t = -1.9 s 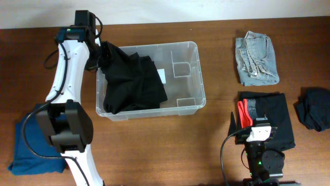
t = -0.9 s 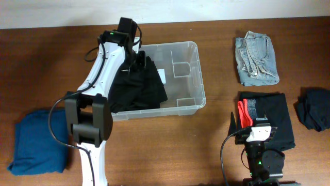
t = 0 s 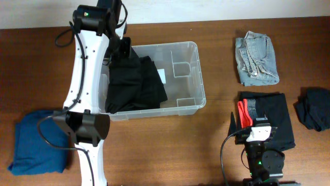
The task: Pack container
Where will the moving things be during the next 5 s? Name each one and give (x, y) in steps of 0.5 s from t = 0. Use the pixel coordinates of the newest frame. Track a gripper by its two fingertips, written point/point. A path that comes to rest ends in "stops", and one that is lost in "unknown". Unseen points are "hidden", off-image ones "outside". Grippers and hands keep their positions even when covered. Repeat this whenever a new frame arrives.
robot's left gripper: (122, 60)/(122, 60) (116, 88)/(116, 88) (123, 93)/(123, 93) (137, 98)/(137, 98) (112, 80)/(112, 80) (111, 100)/(111, 100) (112, 108)/(112, 108) (123, 104)/(123, 104) (136, 100)/(136, 100) (147, 102)/(147, 102) (145, 83)/(145, 83)

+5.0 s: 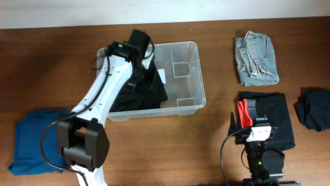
robot's left gripper: (145, 83)/(145, 83) (114, 69)/(114, 69) (121, 70)/(121, 70) (140, 68)/(140, 68) (143, 71)/(143, 71) (136, 79)/(136, 79) (124, 101)/(124, 101) (135, 111)/(135, 111) (141, 114)/(141, 114) (155, 82)/(155, 82) (163, 84)/(163, 84)

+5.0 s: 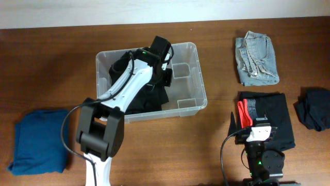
black garment: (138, 85) (138, 85) (134, 86) (131, 86) stops
clear plastic bin: (151, 83) (151, 83) (148, 83) (144, 84) stops
robot's left gripper: (163, 84)/(163, 84) (162, 83)/(162, 83) (155, 89)/(155, 89) (146, 94)/(146, 94) (145, 94)/(145, 94) (152, 76)/(152, 76) (115, 59)/(115, 59) (113, 57)/(113, 57) (124, 63)/(124, 63) (137, 68)/(137, 68) (138, 69)/(138, 69)

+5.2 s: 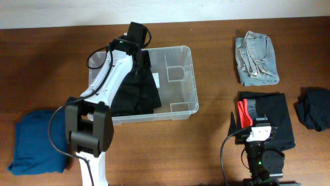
robot's left gripper: (141, 66)/(141, 66) (166, 78)/(166, 78) (160, 95)/(160, 95) (150, 105)/(150, 105) (145, 107)/(145, 107) (150, 87)/(152, 88) (123, 63)/(139, 64) (47, 75)/(77, 64) (42, 102)/(71, 88) (49, 117)/(76, 103) (61, 115)/(63, 114)

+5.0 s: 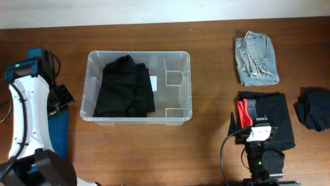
black garment: (124, 88) (124, 88) (128, 87) (133, 83) stops
clear plastic bin: (137, 87) (137, 87) (141, 86) (147, 81) stops
robot's left gripper: (61, 115)/(63, 114) (74, 128)/(74, 128) (86, 122)/(86, 122) (94, 114)/(94, 114) (92, 113)/(94, 112) (64, 109)/(73, 103) (24, 124)/(48, 101) (18, 143)/(48, 117) (35, 152)/(57, 124) (44, 145)/(67, 124) (46, 134)/(69, 118)

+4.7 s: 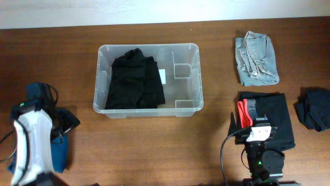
folded blue cloth: (41, 142) (41, 142) (41, 142) (41, 142) (41, 142) (41, 142) (39, 143) (36, 145) (33, 147) (33, 146) (35, 134)
robot's left gripper: (49, 146)/(72, 128) (42, 120)/(69, 111) (35, 122)/(64, 125) (43, 126)/(70, 130) (45, 126)/(70, 132) (47, 131)/(71, 135) (41, 136)/(65, 136) (40, 137)/(64, 137) (46, 137)/(58, 138) (51, 138)/(55, 138) (51, 126)/(55, 126)

